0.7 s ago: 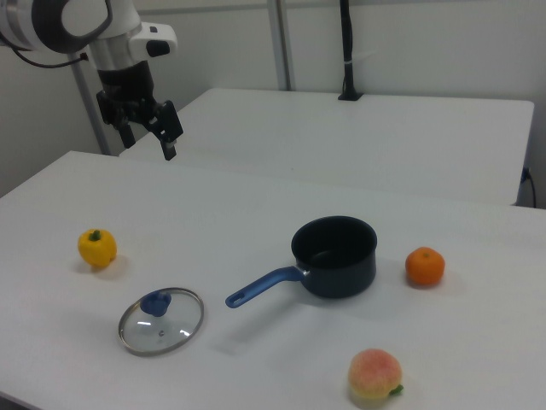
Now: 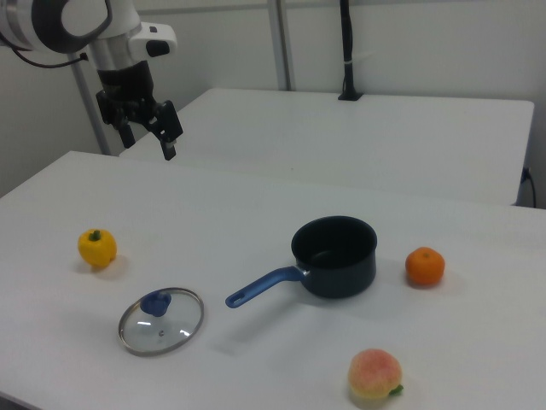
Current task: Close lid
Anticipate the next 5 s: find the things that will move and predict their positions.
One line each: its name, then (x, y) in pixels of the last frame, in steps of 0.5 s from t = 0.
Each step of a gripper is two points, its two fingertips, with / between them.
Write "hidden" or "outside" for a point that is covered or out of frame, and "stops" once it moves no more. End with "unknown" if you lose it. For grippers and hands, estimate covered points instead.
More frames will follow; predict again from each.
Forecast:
glass lid with blue knob: (161, 321) (161, 321) (161, 321) (161, 321) (161, 321) (161, 321) (161, 321) (161, 321) (161, 321) (158, 311) (155, 298)
gripper: (170, 158)/(132, 148) (170, 157)/(132, 147) (171, 157)/(134, 146) (174, 185)/(138, 173) (161, 239)/(124, 226) (145, 281)/(104, 272) (165, 294)/(126, 287) (171, 296)/(133, 291) (170, 306)/(135, 301) (173, 307)/(141, 303) (170, 309)/(144, 306)

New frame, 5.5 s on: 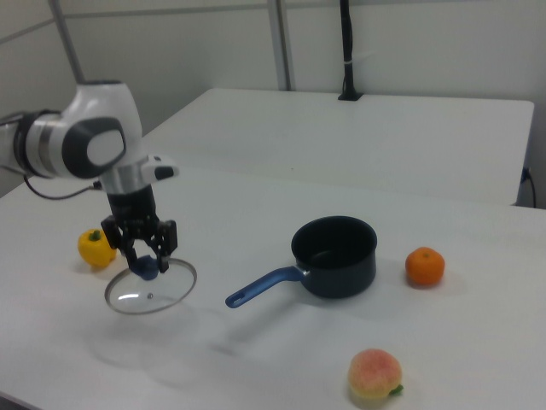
glass lid with blue knob: (151, 285) (193, 257) (234, 229) (280, 224) (316, 233) (327, 237) (334, 239) stops
gripper: (164, 272)/(136, 269) (176, 221)/(148, 216) (234, 197)/(207, 188) (295, 217)/(270, 207) (337, 225)/(312, 216) (345, 227)/(321, 218) (346, 229)/(321, 221) (344, 229)/(320, 222) (349, 227)/(319, 219) (349, 214)/(313, 204) (257, 184)/(225, 171)

